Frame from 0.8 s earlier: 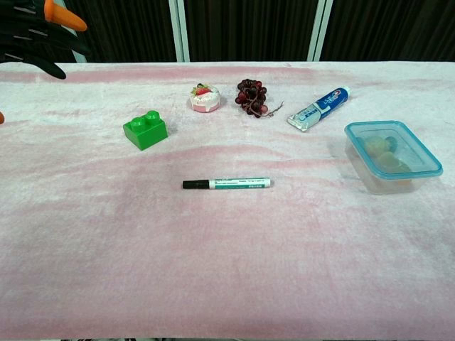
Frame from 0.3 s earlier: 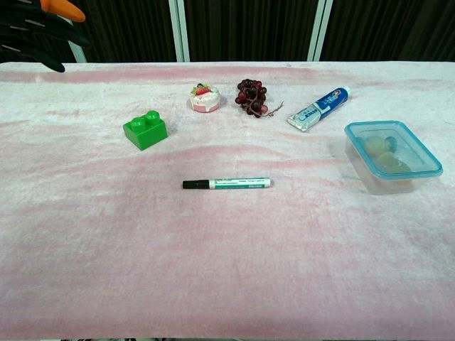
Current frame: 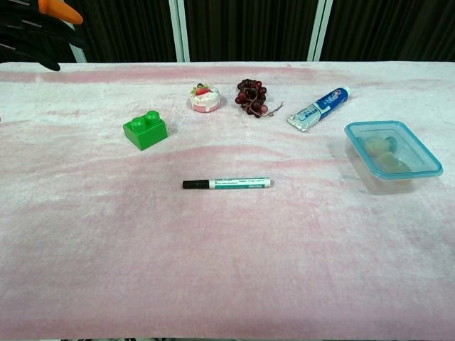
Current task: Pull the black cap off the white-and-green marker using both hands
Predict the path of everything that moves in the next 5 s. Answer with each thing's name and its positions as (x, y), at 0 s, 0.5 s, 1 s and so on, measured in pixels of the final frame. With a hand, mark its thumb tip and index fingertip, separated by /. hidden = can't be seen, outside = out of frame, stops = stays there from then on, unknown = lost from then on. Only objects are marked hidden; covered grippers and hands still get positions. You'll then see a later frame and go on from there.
white-and-green marker: (233, 183) (233, 183) (233, 183) (233, 183) (233, 183) (233, 183) (230, 183) (227, 183) (226, 182) (234, 167) (270, 112)
black marker cap: (196, 185) (196, 185) (196, 185) (196, 185) (196, 185) (196, 185) (192, 184) (190, 183) (188, 182) (193, 166) (222, 107)
left robot hand: (0, 119)/(82, 21) (0, 114)/(61, 17) outside outside outside outside outside outside outside outside (39, 104)/(75, 18)
right robot hand: outside (454, 107)/(446, 43) (379, 147)/(351, 92) (294, 169)/(276, 136) (262, 186)/(255, 166) (262, 190)/(260, 176) (258, 190)/(258, 177) (252, 188)/(252, 177) (249, 186)/(249, 175) (258, 172)/(258, 161) (297, 121)/(296, 109)

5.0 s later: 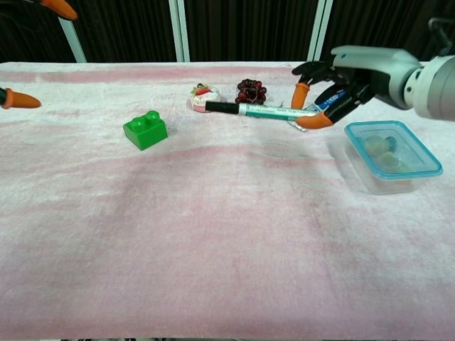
white-and-green marker: (270, 112) (253, 95) (247, 101) (243, 106) (245, 110) (246, 112) (251, 110) (265, 113) (277, 140) (263, 171) (268, 191)
black marker cap: (222, 107) (203, 90) (197, 97) (192, 102) (194, 107) (195, 109) (191, 106) (165, 105) (117, 121) (120, 173) (132, 170)
left robot hand: (39, 104)/(75, 18) (151, 112)/(179, 52) (170, 114)/(191, 73) (185, 115)/(199, 90) (188, 115)/(198, 98) (188, 115)/(196, 101) (183, 110)/(190, 98) (157, 109)/(163, 98) (110, 125)/(115, 114) (106, 163)/(112, 149) (101, 173)/(132, 102)
right robot hand: (297, 121)/(296, 109) (284, 104)/(282, 92) (276, 109)/(275, 98) (270, 113)/(270, 103) (272, 116)/(272, 105) (274, 118)/(273, 107) (278, 117)/(278, 106) (293, 119)/(292, 108) (305, 146)/(304, 134) (287, 177)/(288, 166) (296, 179)/(283, 141)

